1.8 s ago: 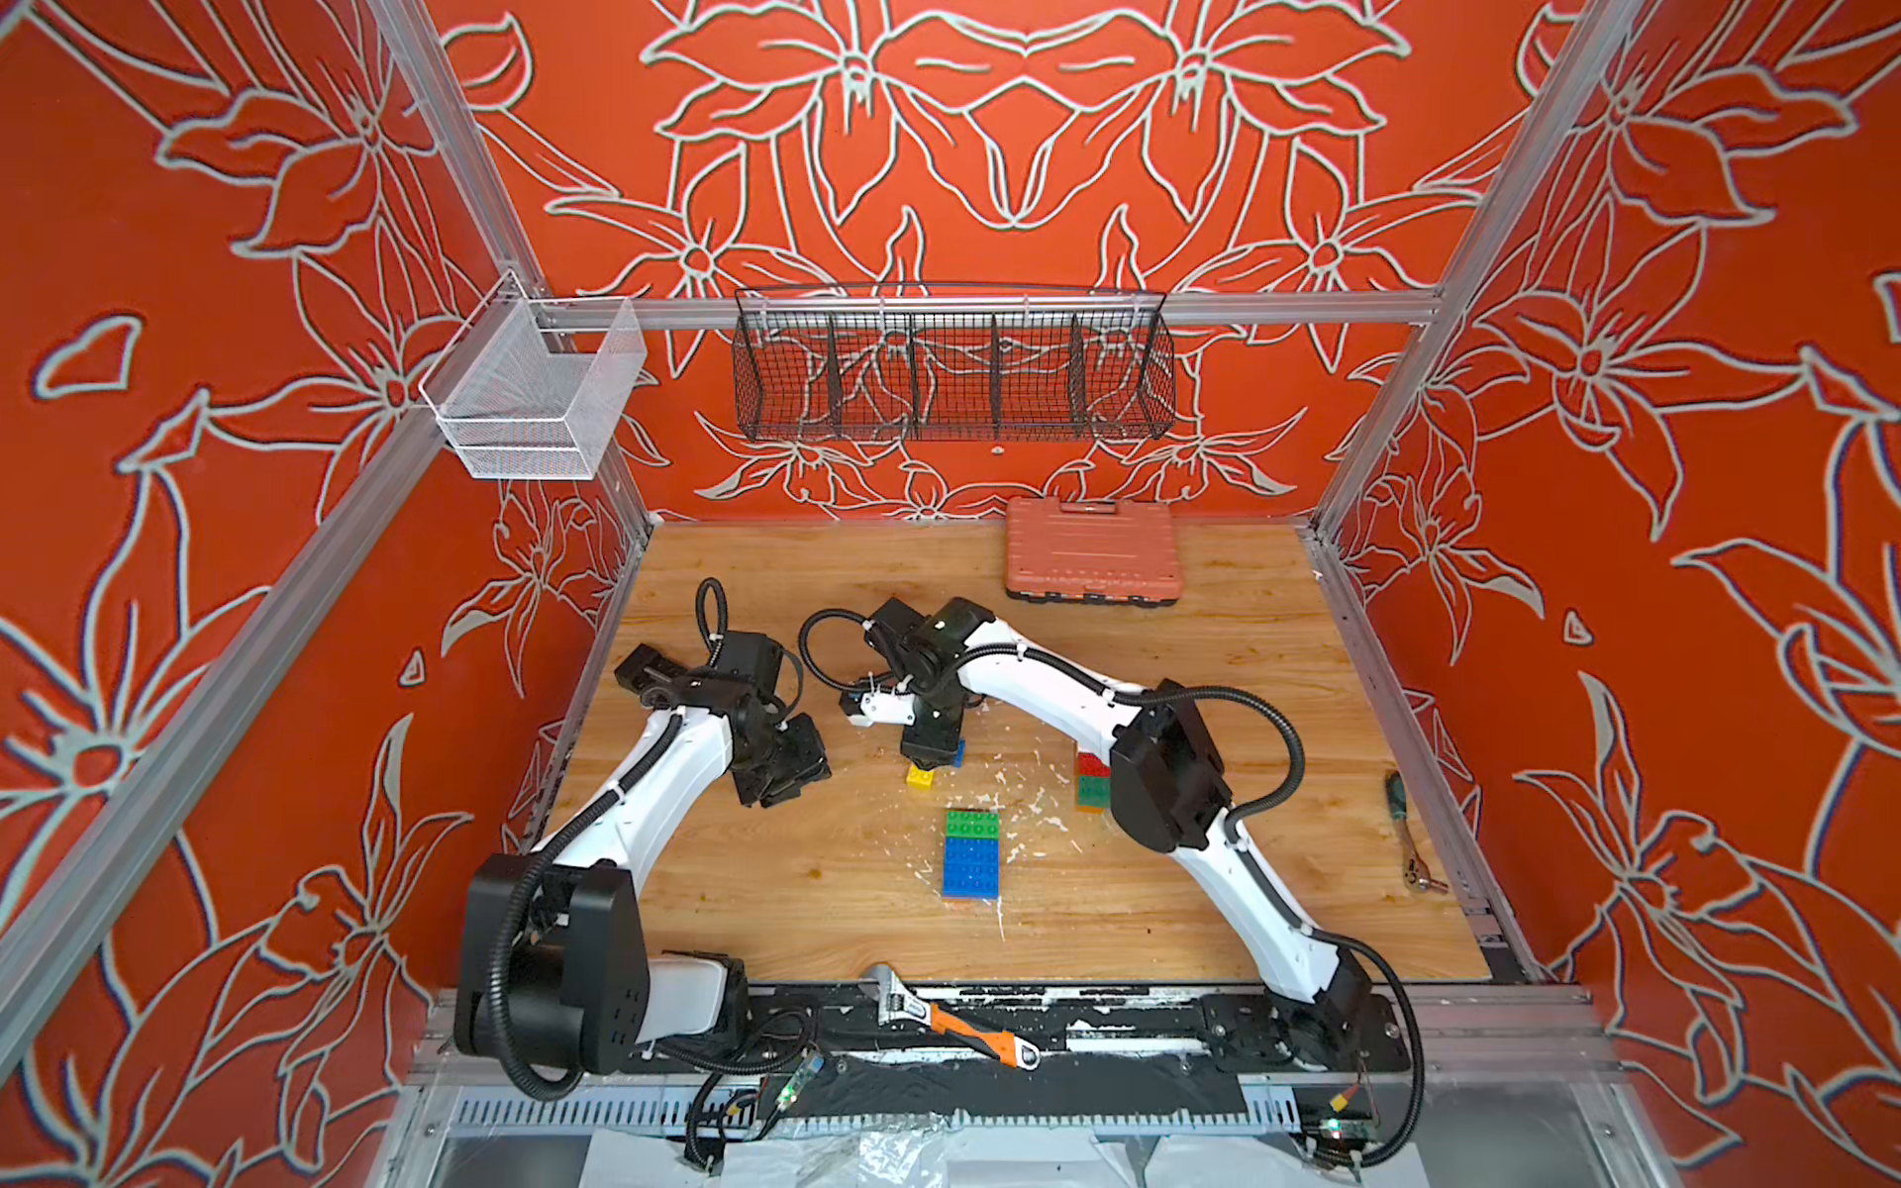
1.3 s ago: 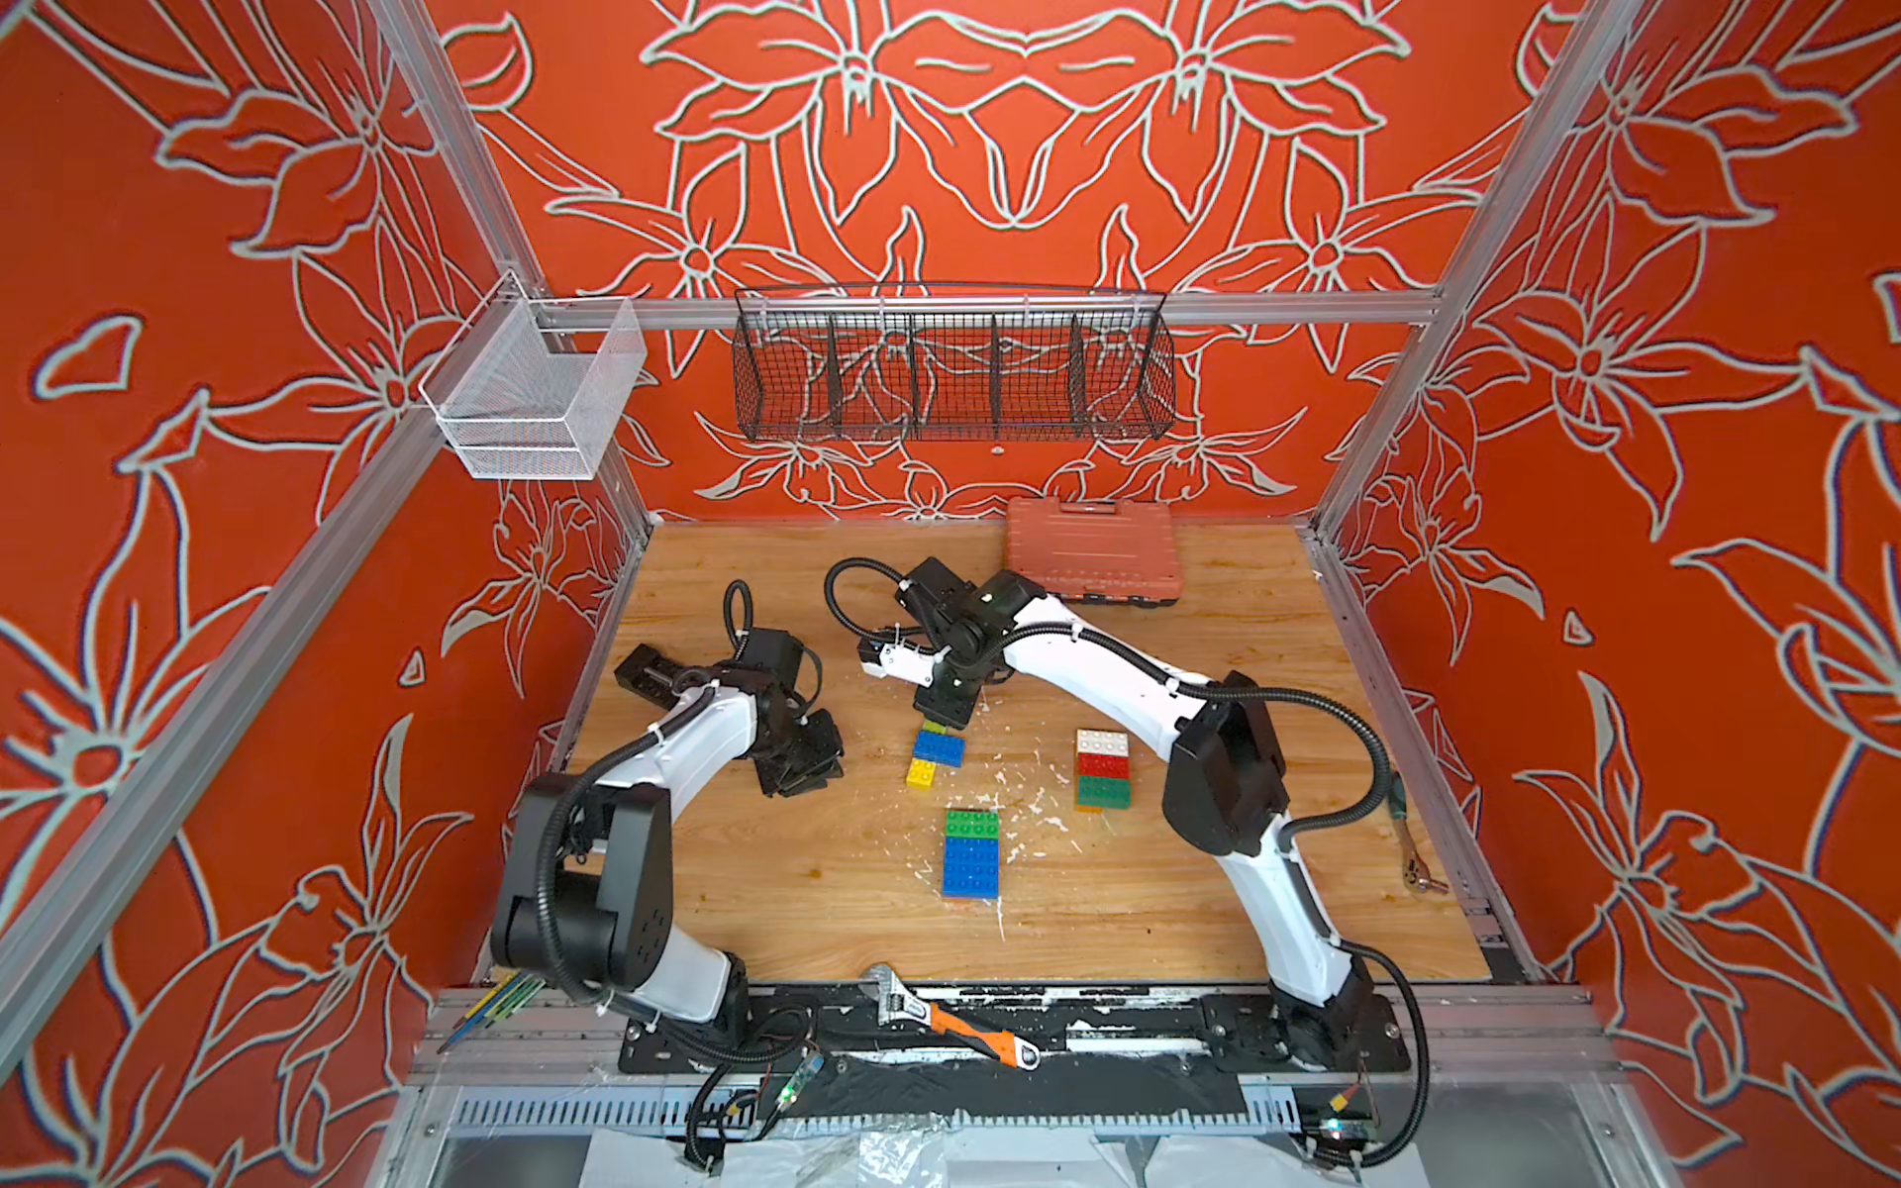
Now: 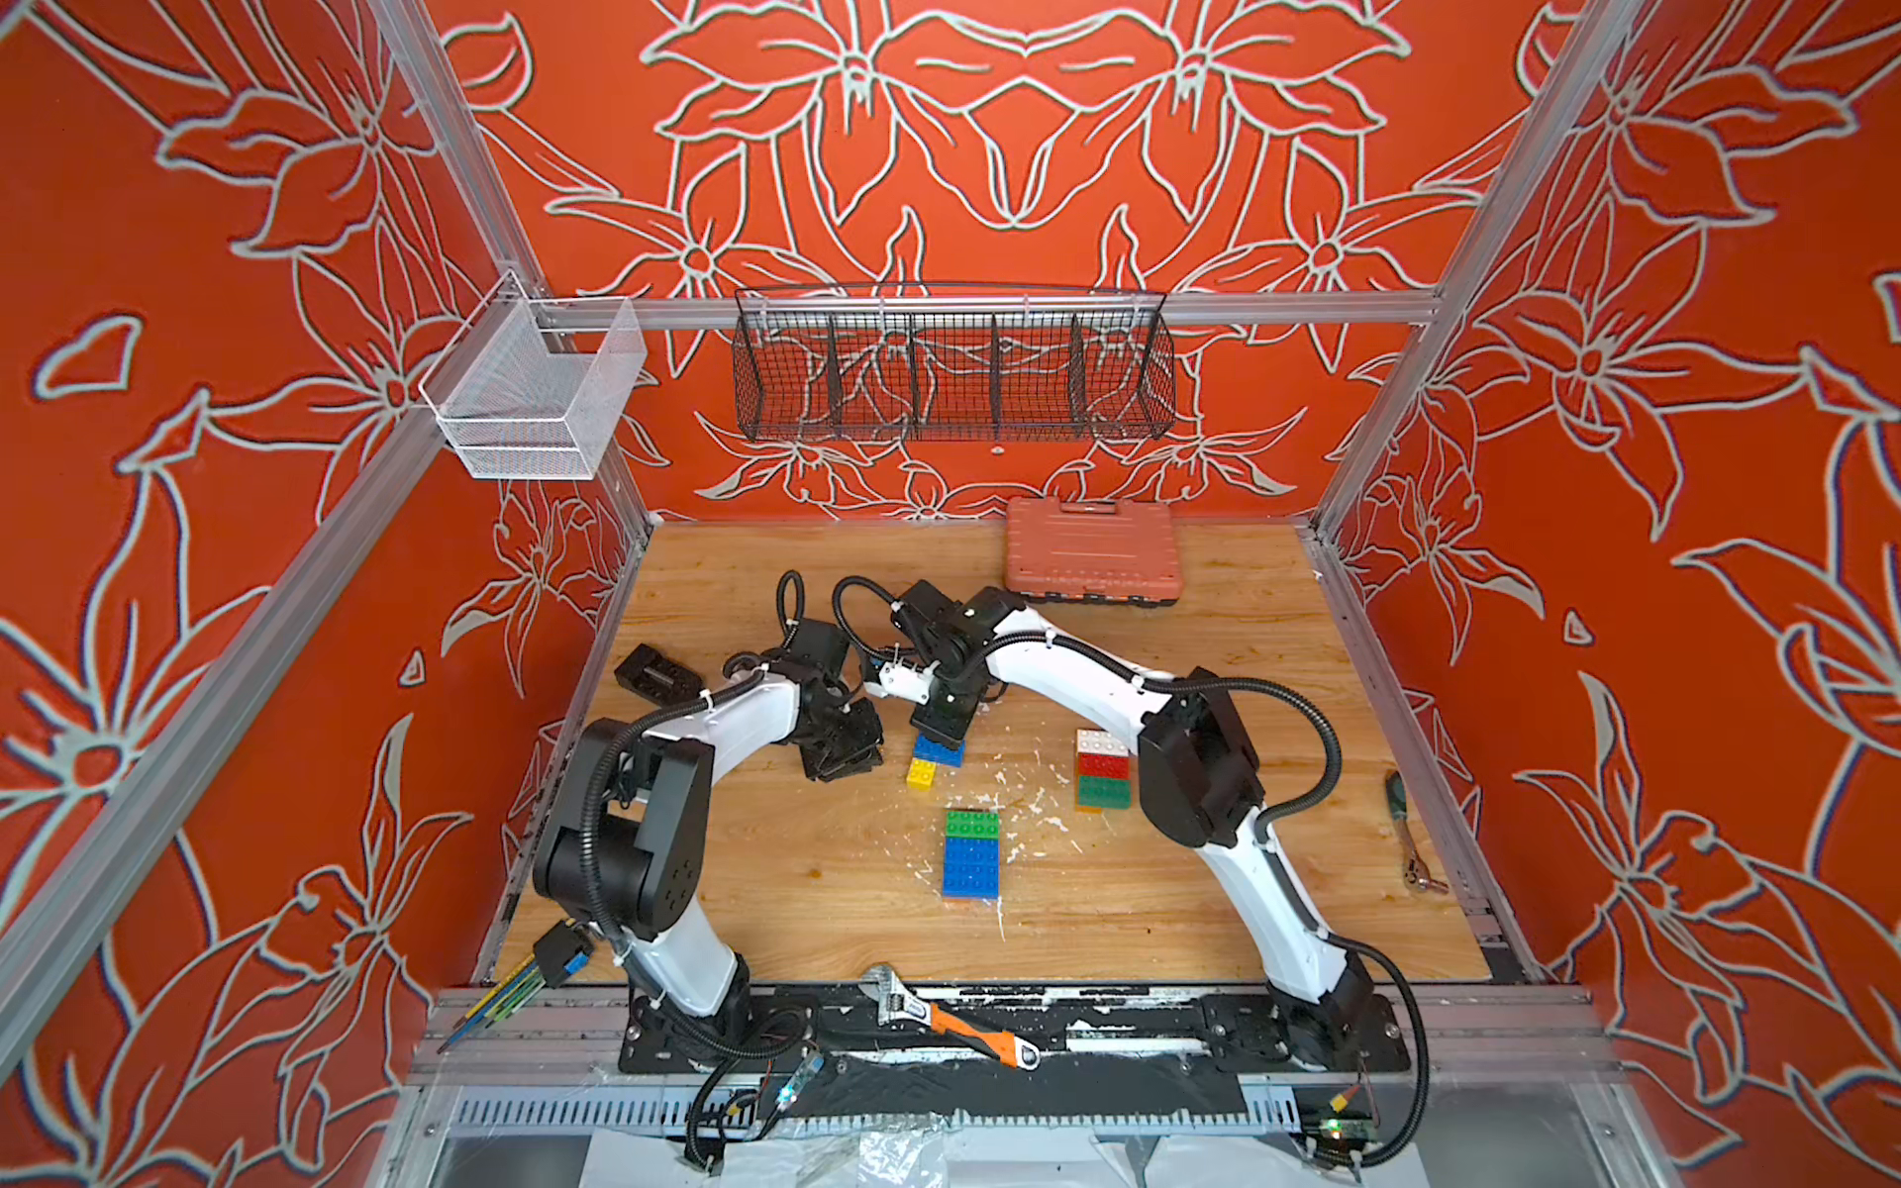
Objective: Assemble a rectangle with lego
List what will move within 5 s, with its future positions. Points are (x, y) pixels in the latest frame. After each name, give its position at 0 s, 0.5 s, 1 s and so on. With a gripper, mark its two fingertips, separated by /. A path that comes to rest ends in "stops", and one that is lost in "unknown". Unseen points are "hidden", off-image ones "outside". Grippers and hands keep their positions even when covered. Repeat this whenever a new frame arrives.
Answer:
left gripper: (861, 772)/(882, 757) (887, 781)/(902, 763) (886, 785)/(907, 766) (870, 790)/(894, 769) (852, 801)/(876, 783) (843, 808)/(868, 791) (838, 814)/(863, 796) (836, 812)/(860, 795) (833, 805)/(857, 787) stops
right gripper: (912, 725)/(959, 742) (920, 715)/(967, 734) (937, 690)/(983, 699) (947, 656)/(995, 647) (944, 669)/(998, 659) (939, 679)/(998, 667) (942, 678)/(998, 668) (961, 686)/(1005, 670) (974, 716)/(1010, 691) (968, 766)/(1004, 740) (958, 773)/(991, 746)

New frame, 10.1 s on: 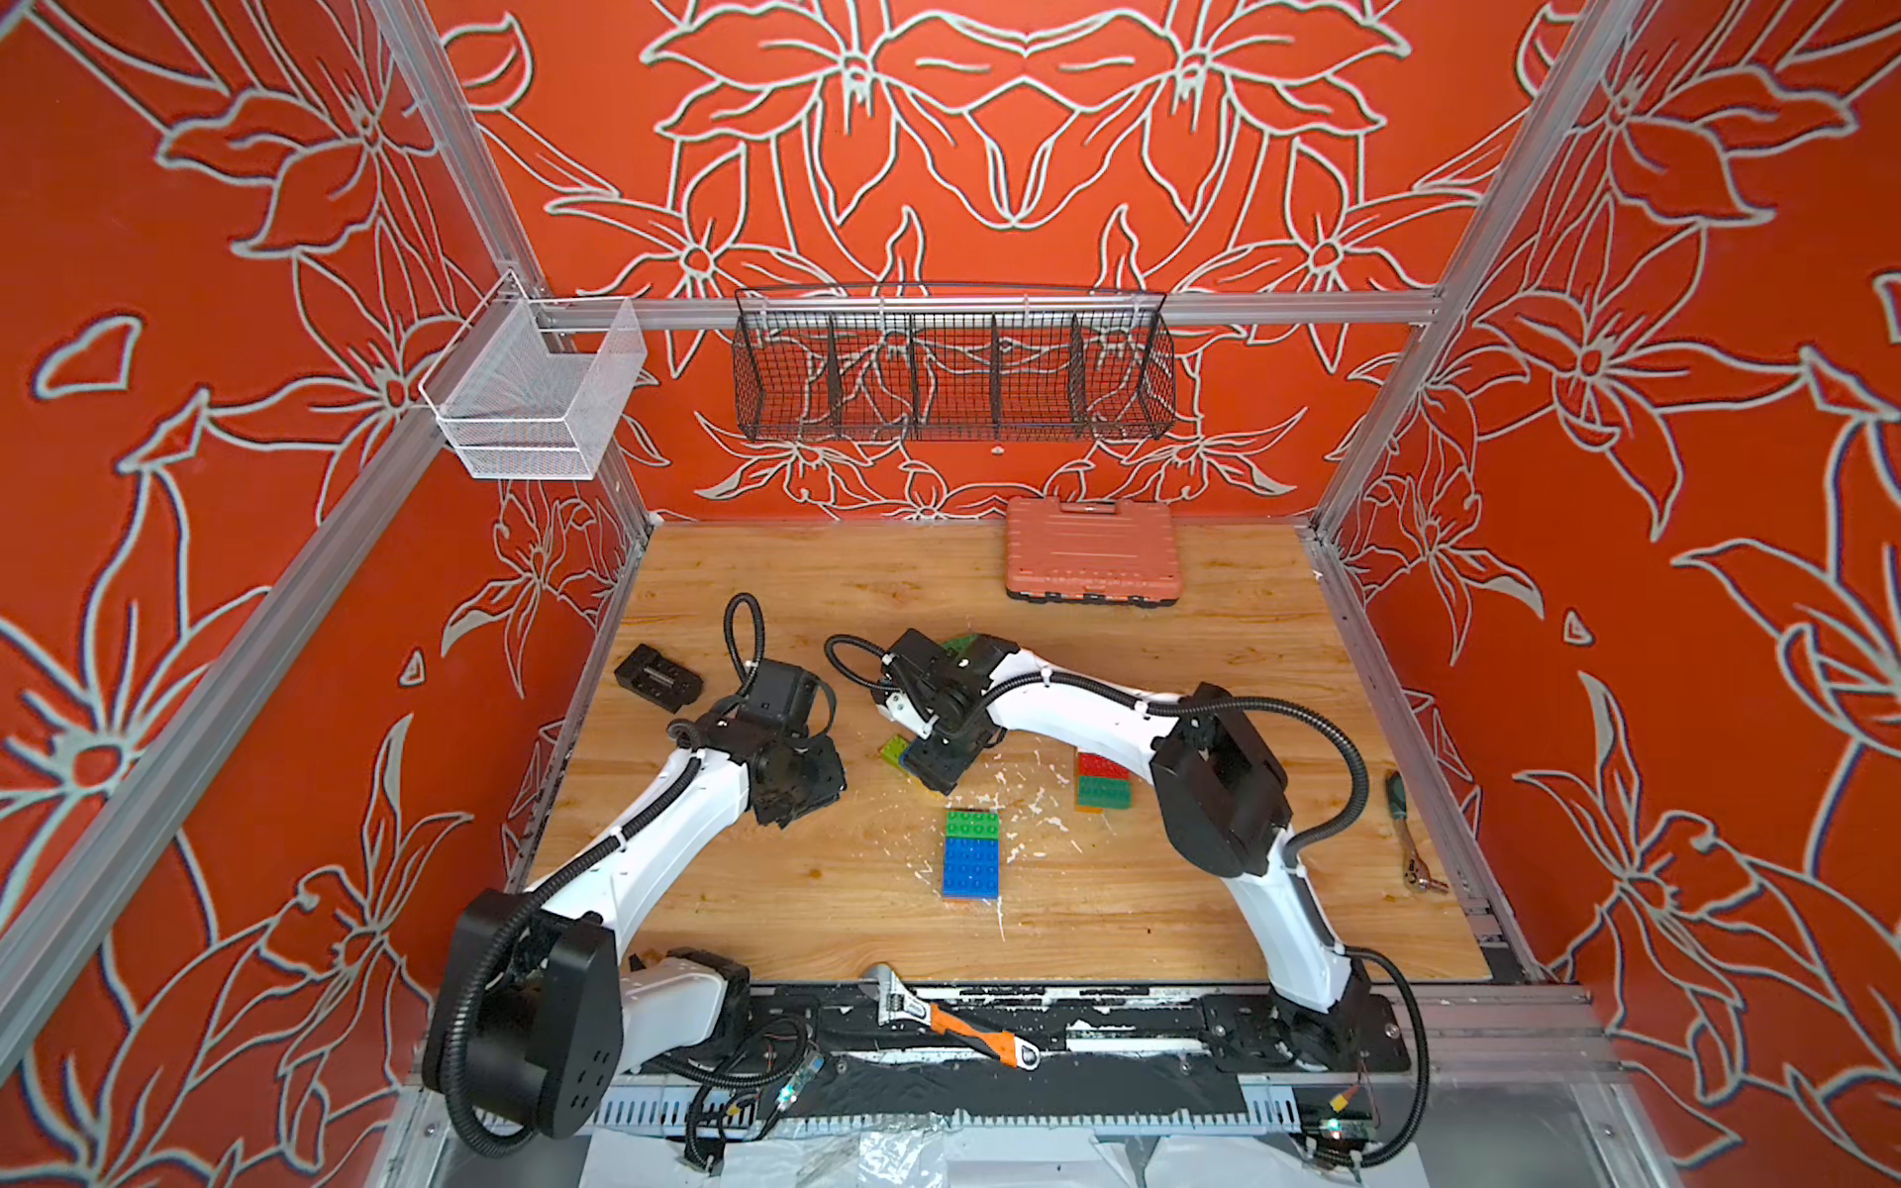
right gripper: (933, 790)/(965, 760) (933, 788)/(966, 758) (935, 792)/(968, 762) (936, 793)/(968, 763) (936, 796)/(970, 766) (939, 808)/(976, 774) (935, 704)/(980, 681) (931, 650)/(987, 635) stops

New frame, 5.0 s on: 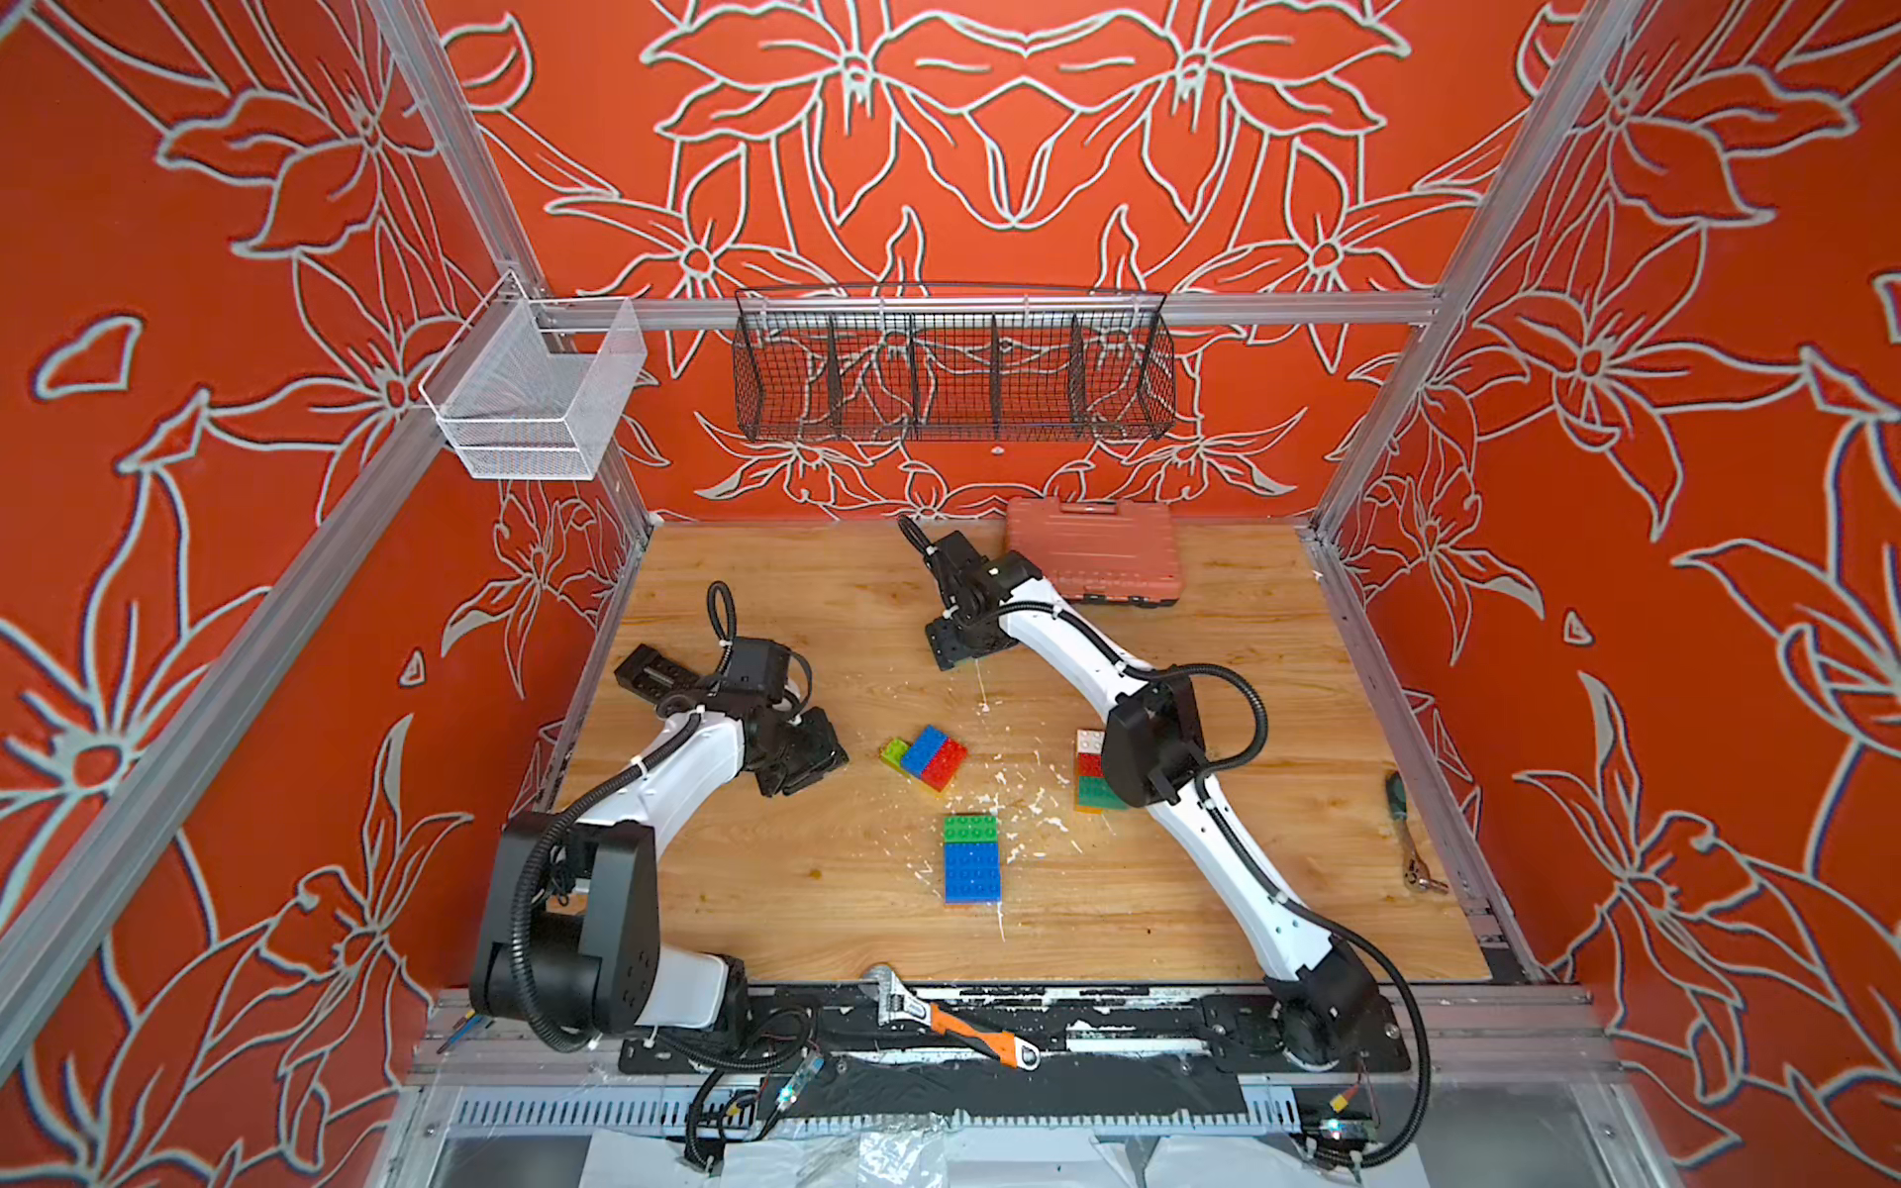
left gripper: (820, 781)/(847, 757) (815, 783)/(842, 759) (811, 784)/(838, 760) (792, 801)/(819, 779) stops
right gripper: (939, 662)/(986, 647) (928, 668)/(970, 647) (918, 674)/(954, 647) (901, 736)/(939, 709) (889, 750)/(927, 723) (886, 749)/(925, 721) (888, 760)/(927, 731) (891, 763)/(929, 733) stops

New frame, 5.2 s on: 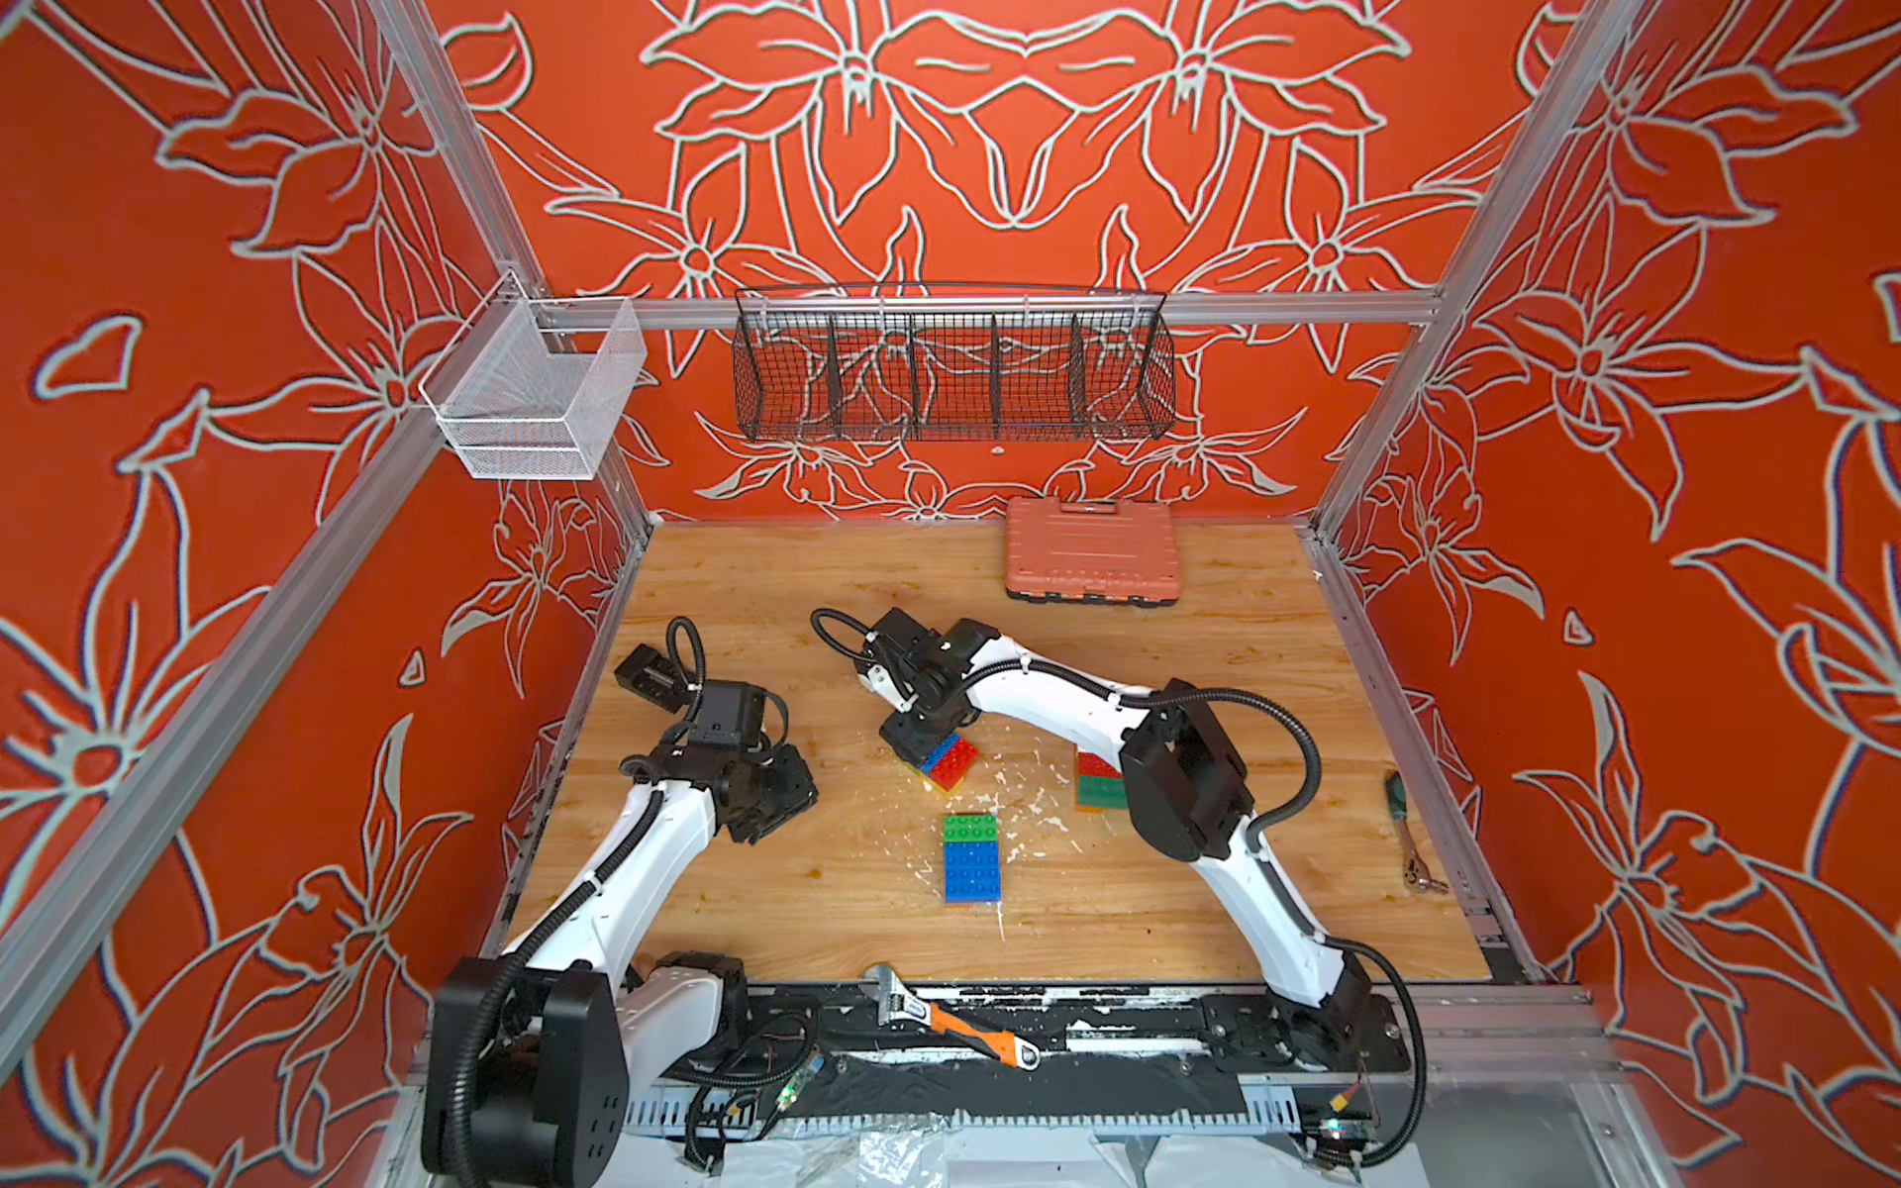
left gripper: (787, 814)/(817, 793) (790, 814)/(817, 793) (790, 814)/(820, 793) (790, 814)/(820, 793) (793, 814)/(820, 793) (793, 814)/(820, 793) (793, 811)/(823, 790) (799, 805)/(826, 782) (818, 801)/(844, 779) (865, 795)/(888, 775) (904, 775)/(925, 757)
right gripper: (906, 757)/(942, 728) (906, 757)/(942, 728) (918, 763)/(954, 734) (918, 763)/(954, 734) (921, 769)/(956, 740) (924, 769)/(959, 740) (921, 778)/(957, 748) (924, 767)/(959, 737) (926, 764)/(961, 734) (955, 749)/(989, 723) (1010, 786)/(1040, 765)

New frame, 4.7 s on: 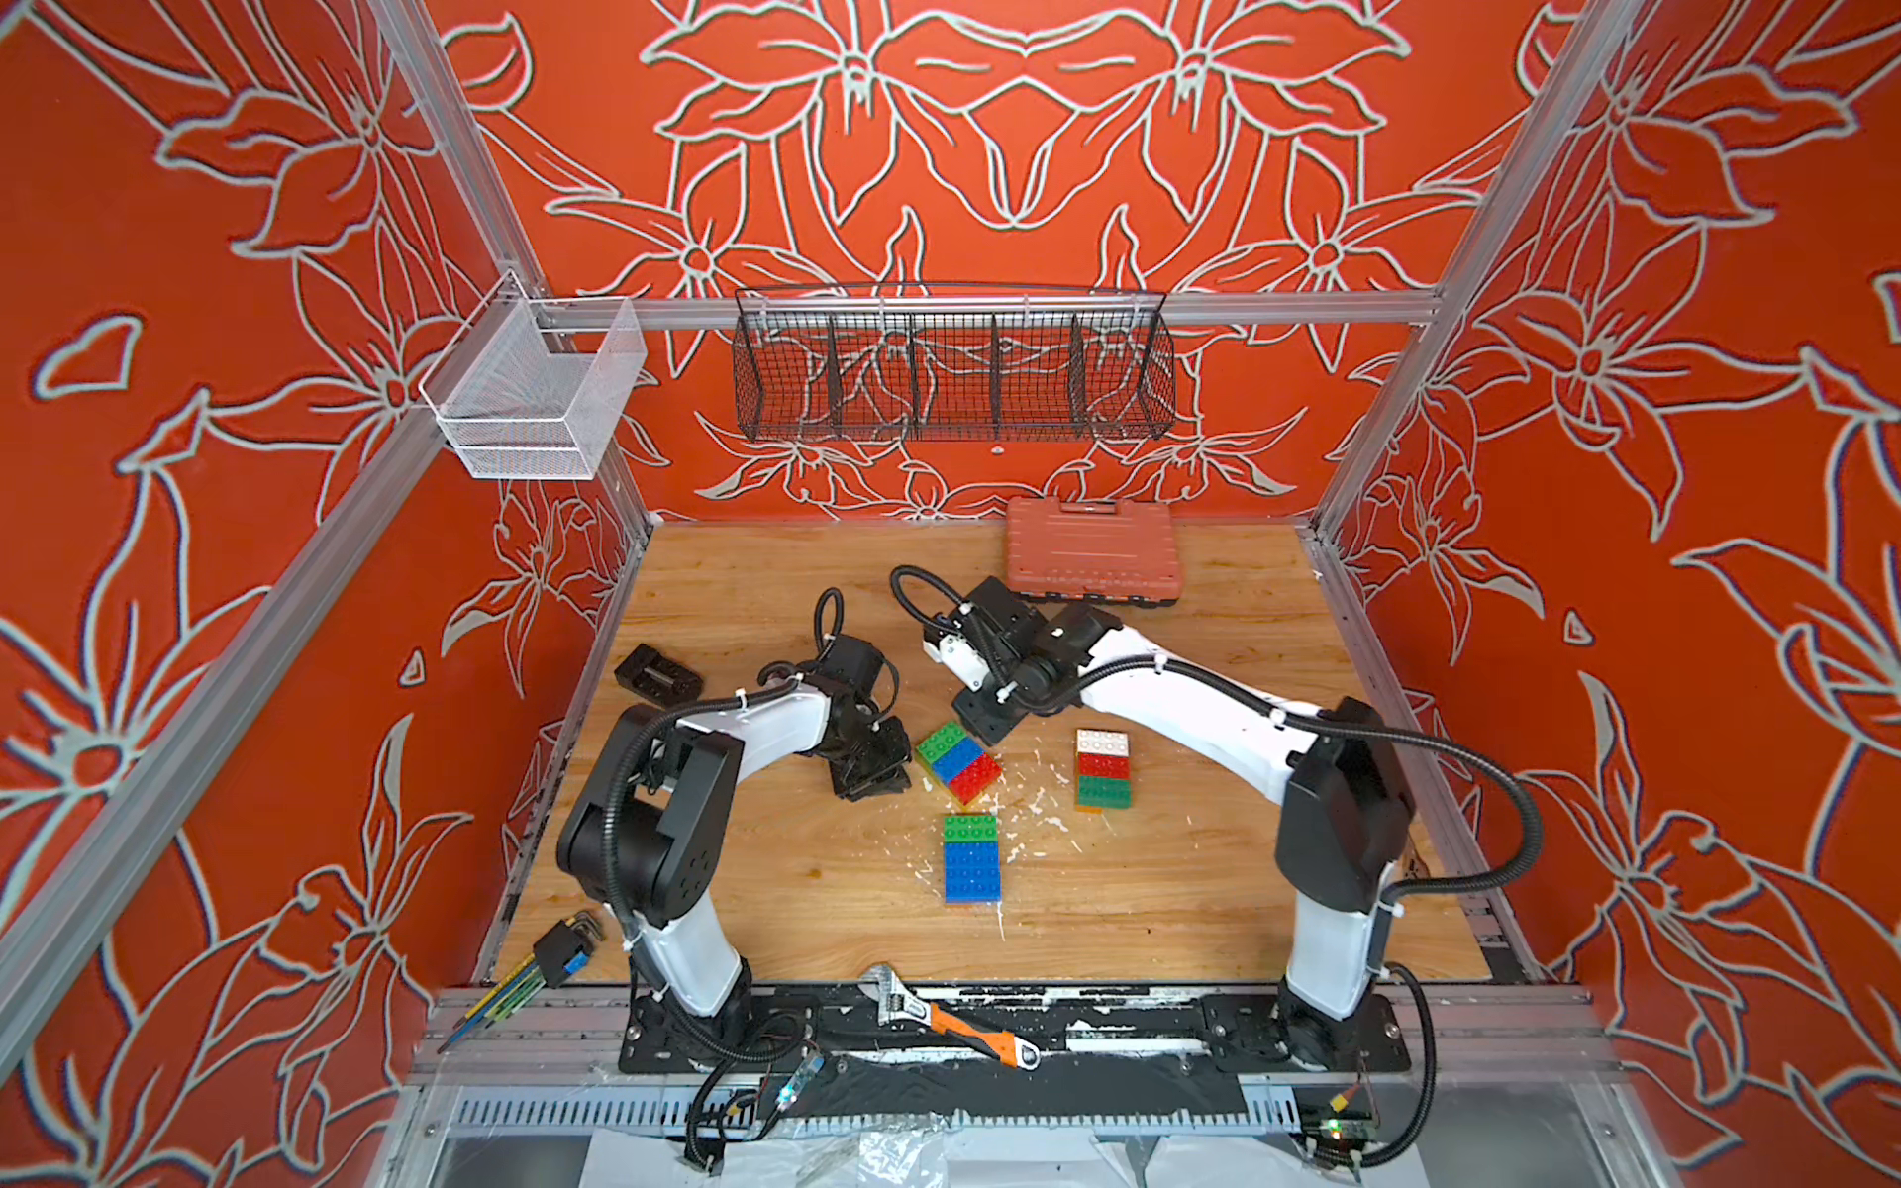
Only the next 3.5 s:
left gripper: (891, 793)/(912, 772) (911, 765)/(931, 748) (914, 751)/(932, 735) (891, 761)/(907, 739) (848, 762)/(853, 723) (822, 766)/(820, 715) stops
right gripper: (974, 740)/(1007, 716) (1018, 802)/(1048, 781) (1003, 799)/(1036, 776) (1020, 770)/(1049, 746) (1116, 745)/(1125, 705) (1179, 742)/(1176, 693) (1194, 752)/(1193, 705) (1197, 748)/(1197, 701)

